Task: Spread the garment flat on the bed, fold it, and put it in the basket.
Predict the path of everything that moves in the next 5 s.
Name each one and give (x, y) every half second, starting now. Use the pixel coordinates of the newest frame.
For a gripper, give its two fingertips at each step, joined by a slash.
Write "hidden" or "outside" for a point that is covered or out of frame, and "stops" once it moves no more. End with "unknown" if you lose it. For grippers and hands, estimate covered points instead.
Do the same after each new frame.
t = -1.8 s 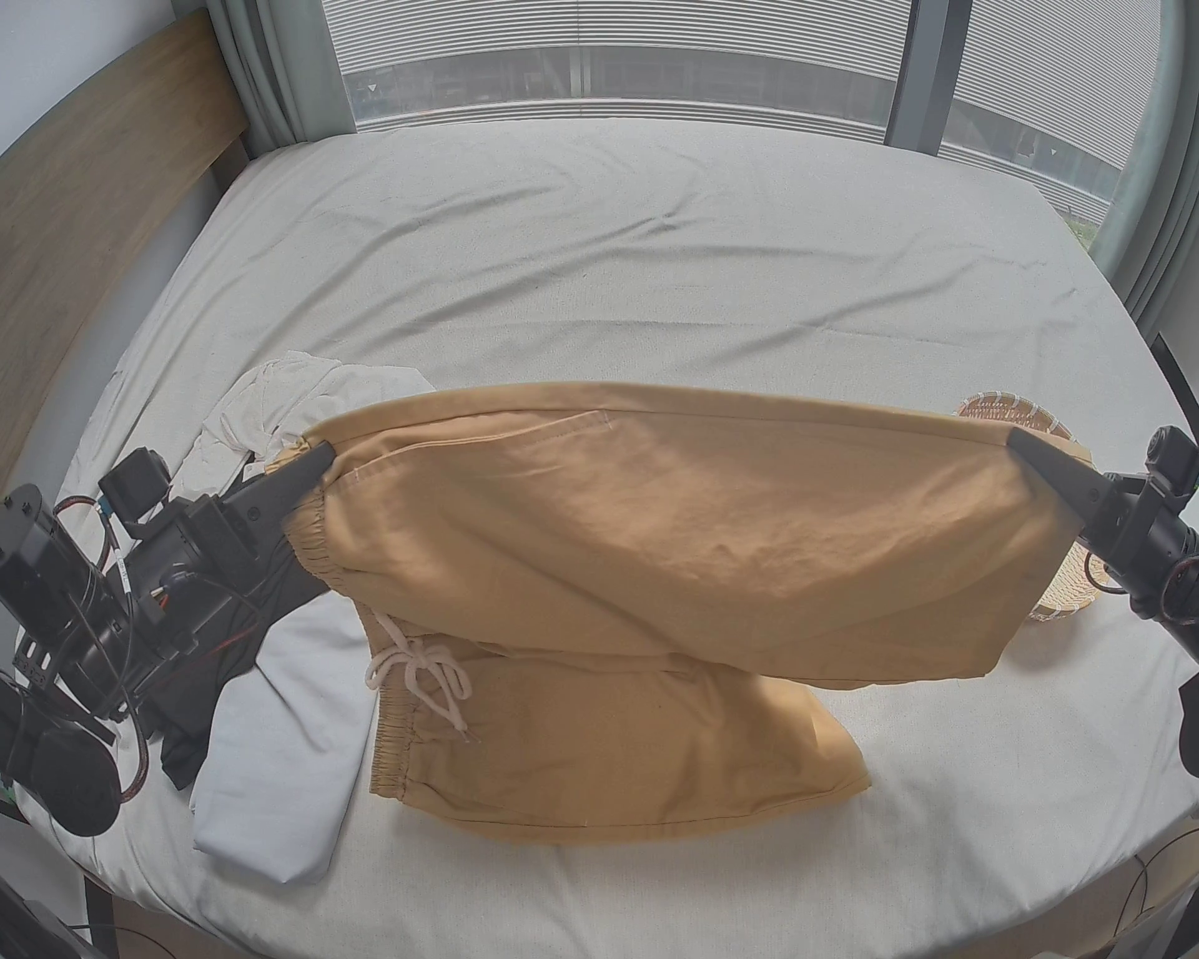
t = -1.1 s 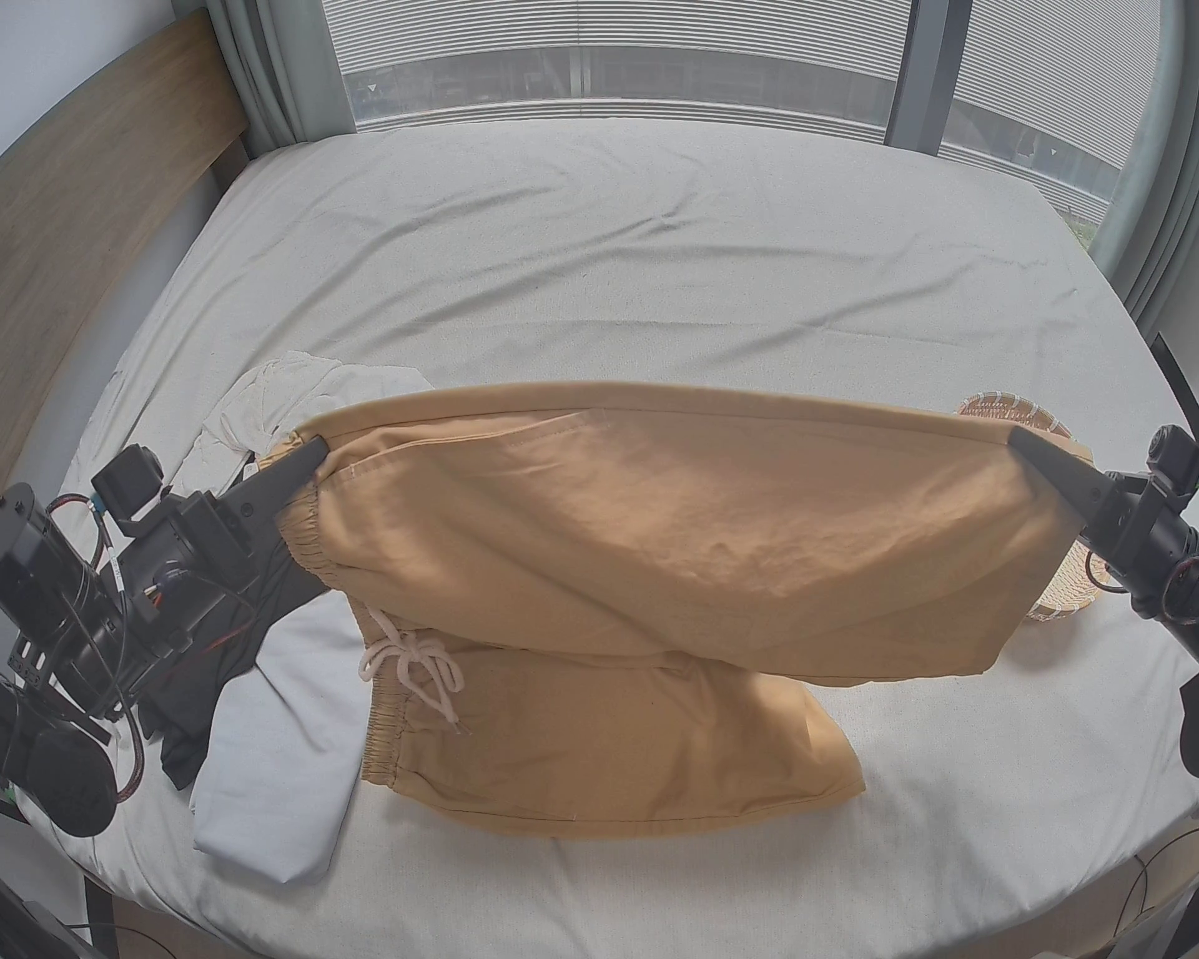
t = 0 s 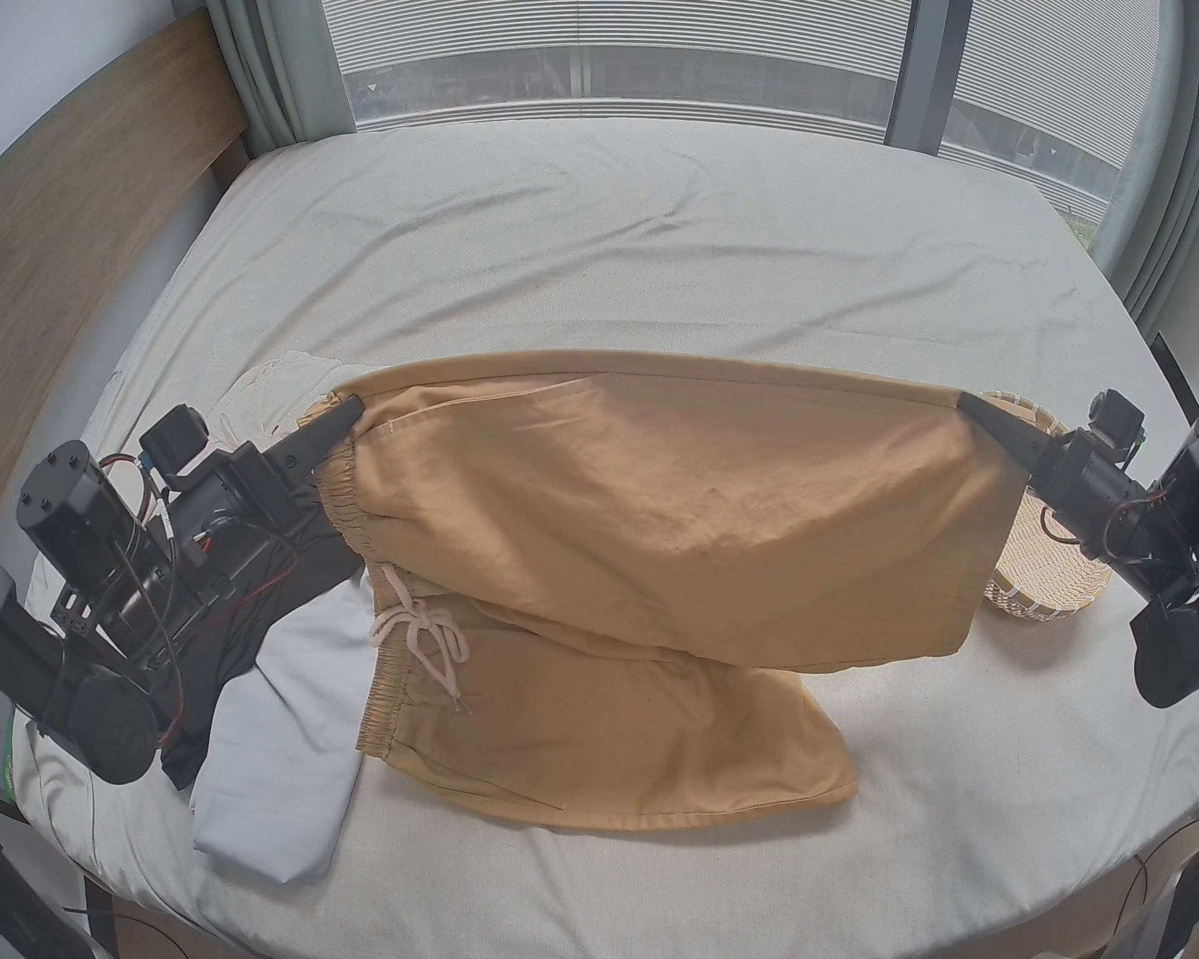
tan drawstring shorts: (648, 571) (646, 569) (641, 576) (624, 591) (614, 606) (613, 617) stops
robot's left gripper: (353, 404)/(356, 403) (367, 399)/(370, 397) (385, 398)/(388, 397) (386, 389)/(397, 382) (381, 424)/(425, 395) (339, 461)/(385, 434) (319, 534)/(360, 525) (349, 568)/(395, 570) (368, 588)/(415, 594) stops
robot's right gripper: (965, 392)/(965, 392) (930, 376)/(930, 377) (899, 377)/(900, 378) (884, 366)/(887, 369) (869, 381)/(887, 395) (864, 478)/(890, 476) (857, 606)/(889, 580) (838, 664)/(873, 637) (811, 685)/(848, 658) (781, 682)/(818, 655) (771, 681)/(802, 660)

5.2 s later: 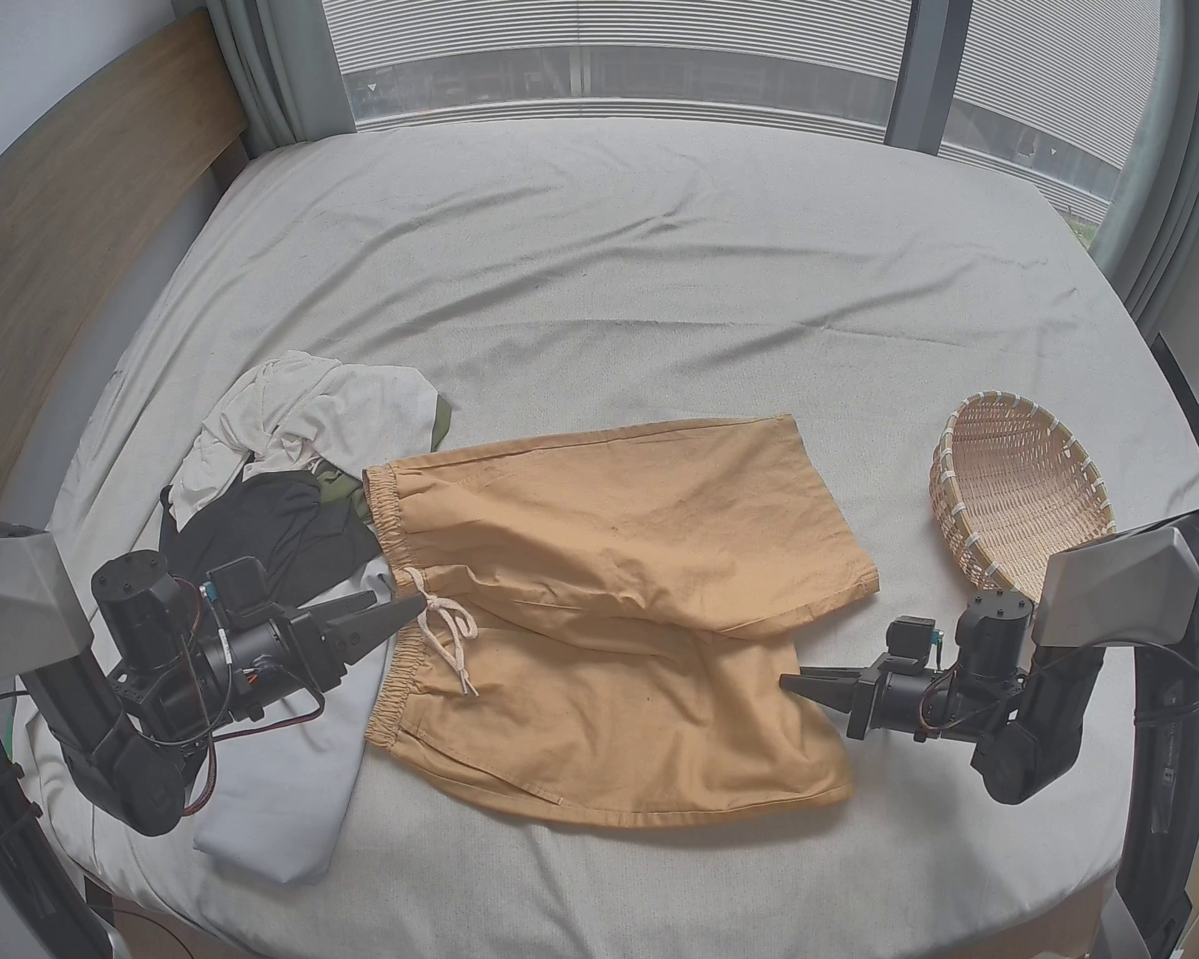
robot's right gripper: (785, 673)/(791, 669) (803, 685)/(805, 684) (793, 716)/(795, 714) (786, 722)/(821, 687) (798, 717)/(842, 686) (779, 761)/(817, 735) (774, 759)/(798, 734) (779, 758)/(796, 724) (785, 762)/(795, 725) (778, 687)/(809, 675) (775, 652)/(809, 649)

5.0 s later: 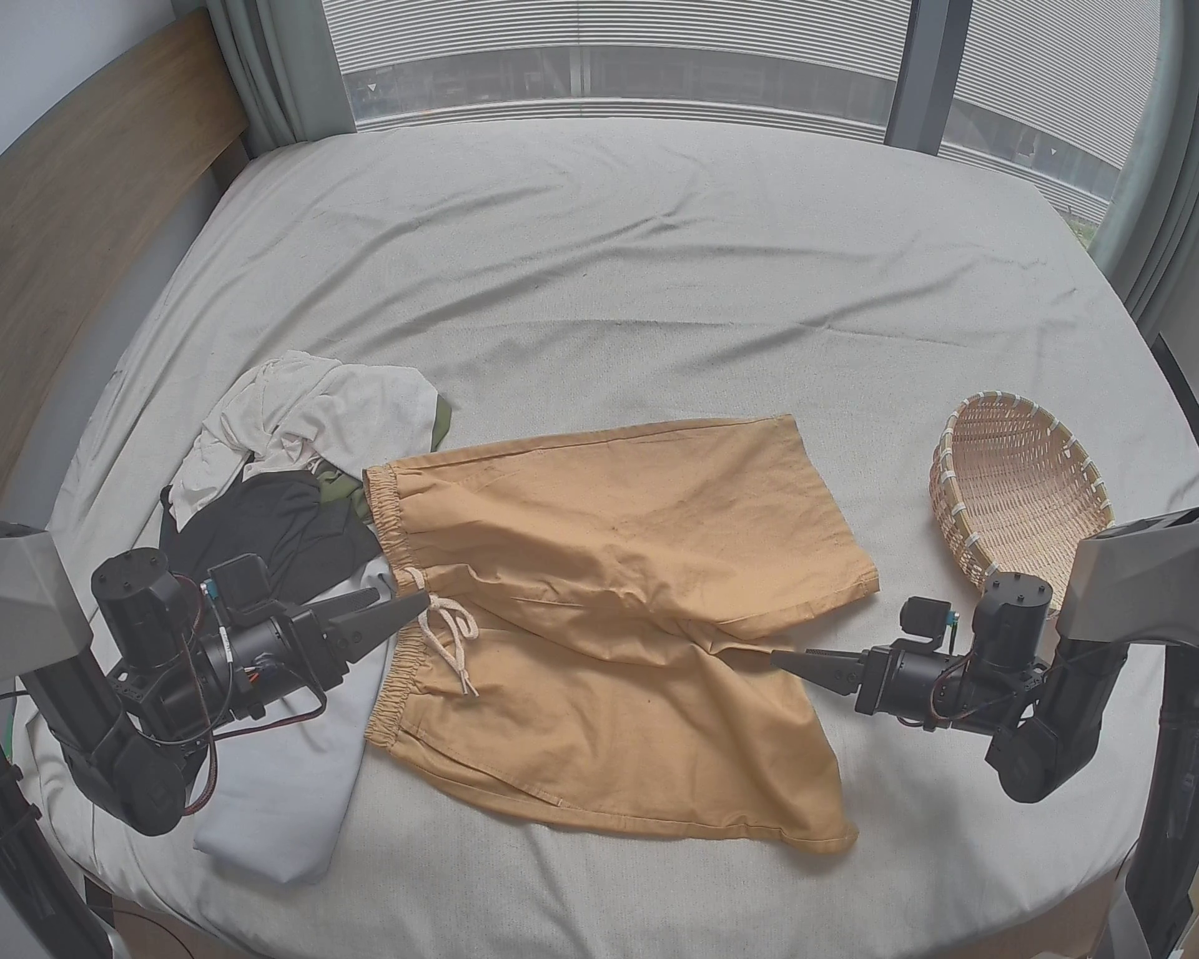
robot's right gripper: (775, 652)/(809, 649) (775, 668)/(779, 668) (769, 683)/(771, 683) (720, 725)/(722, 723) (666, 769)/(708, 736) (657, 772)/(712, 724) (630, 810)/(685, 756) (608, 858)/(664, 803) (658, 810)/(712, 756) (730, 755)/(787, 712) (723, 771)/(783, 734)

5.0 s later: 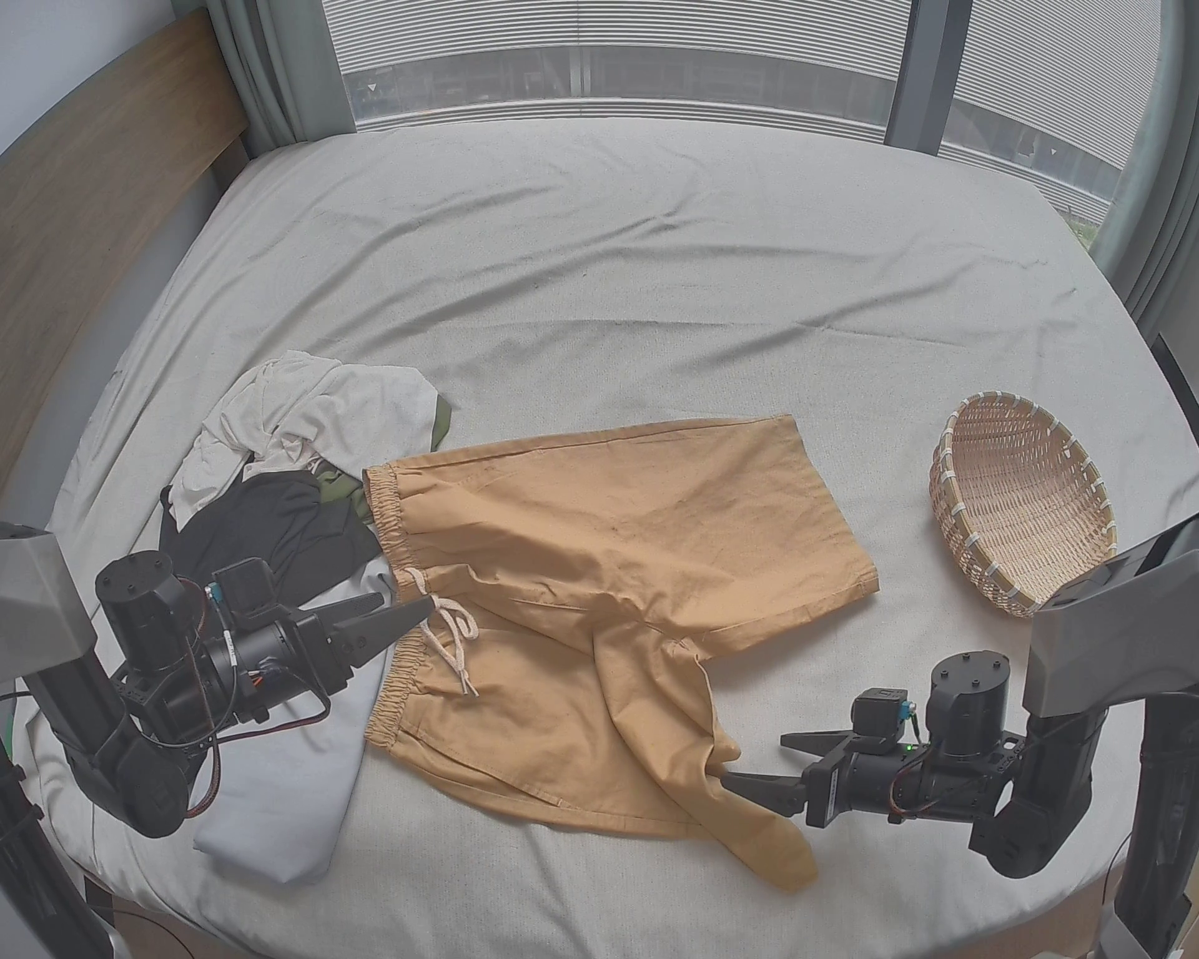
robot's right gripper: (723, 771)/(783, 734) (698, 777)/(756, 739) (727, 750)/(731, 747) (776, 742)/(780, 740) (809, 721)/(813, 719) (751, 748)/(809, 717) (693, 778)/(759, 735) (704, 752)/(726, 738) (764, 730)/(769, 728) (790, 699)/(795, 697) (801, 662)/(805, 661)

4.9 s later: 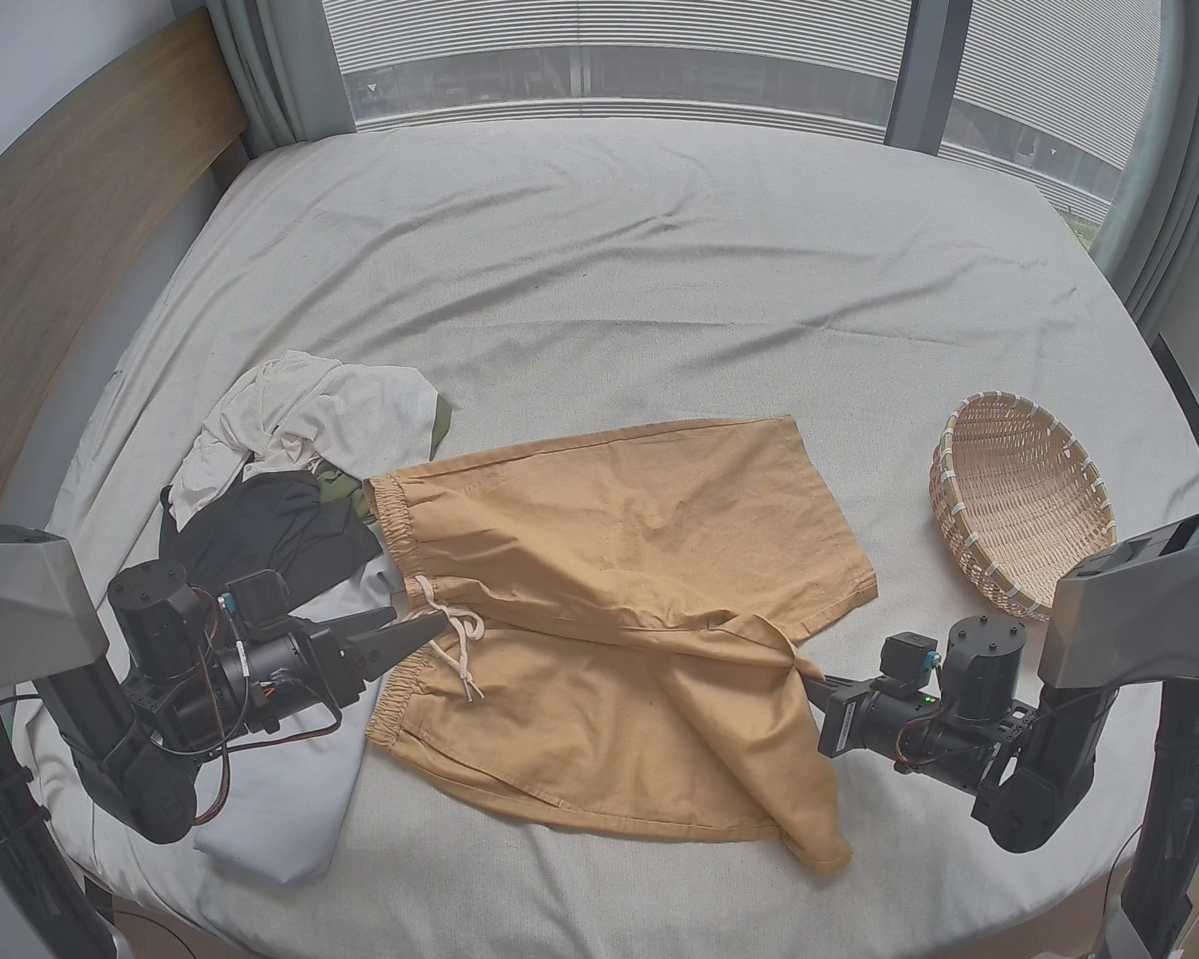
robot's right gripper: (798, 670)/(802, 669) (801, 644)/(827, 639) (792, 704)/(863, 688) (737, 771)/(810, 738) (697, 806)/(771, 763) (637, 857)/(707, 799) (606, 792)/(670, 747) (577, 720)/(641, 696) (566, 719)/(629, 695) (627, 745)/(692, 709) (724, 728)/(795, 694)

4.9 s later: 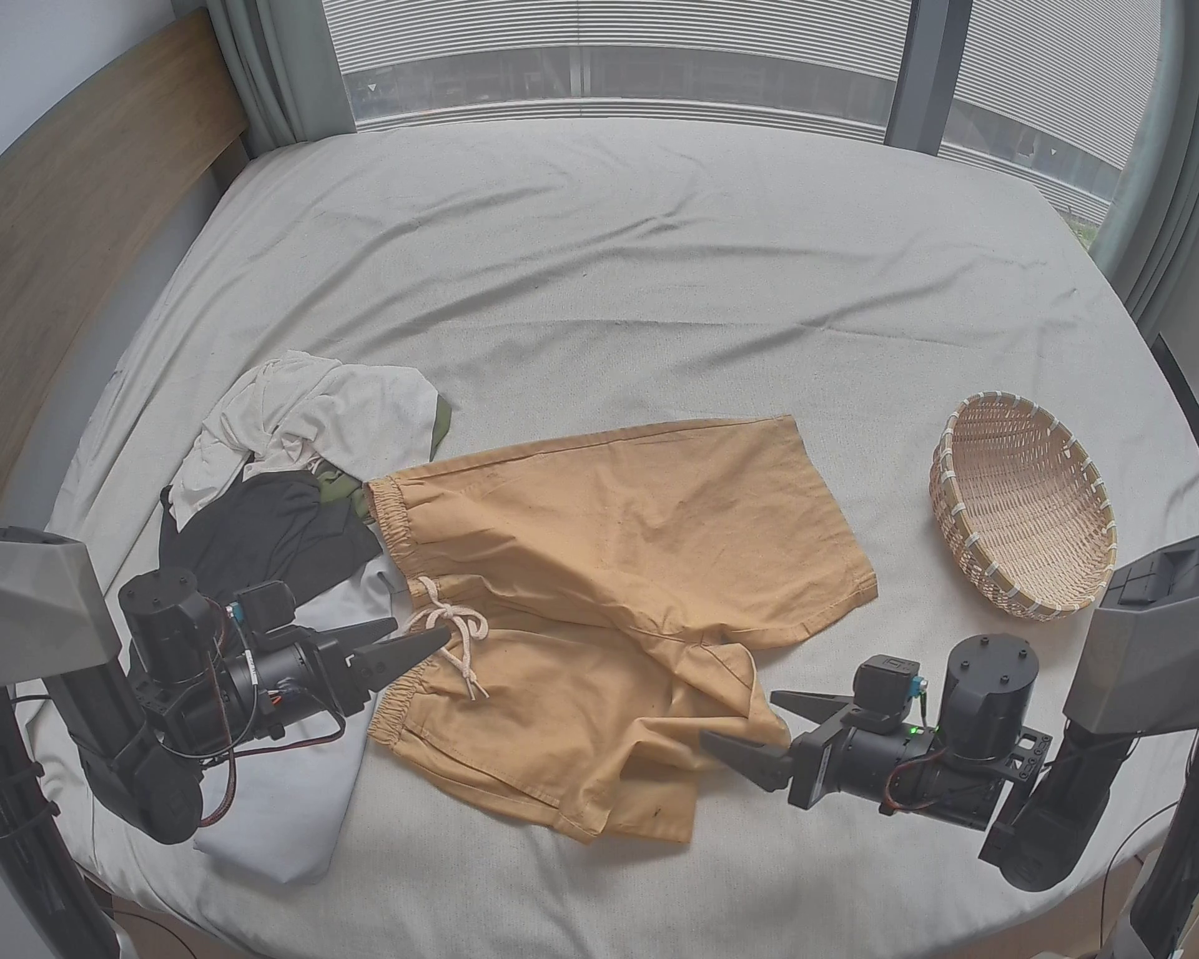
robot's right gripper: (711, 725)/(782, 690) (728, 746)/(791, 715) (725, 737)/(729, 735) (671, 669)/(674, 668) (630, 661)/(681, 647) (675, 720)/(740, 694) (705, 723)/(710, 721) (741, 745)/(745, 744) (814, 723)/(818, 722) (792, 755)/(854, 736) (832, 752)/(836, 750)

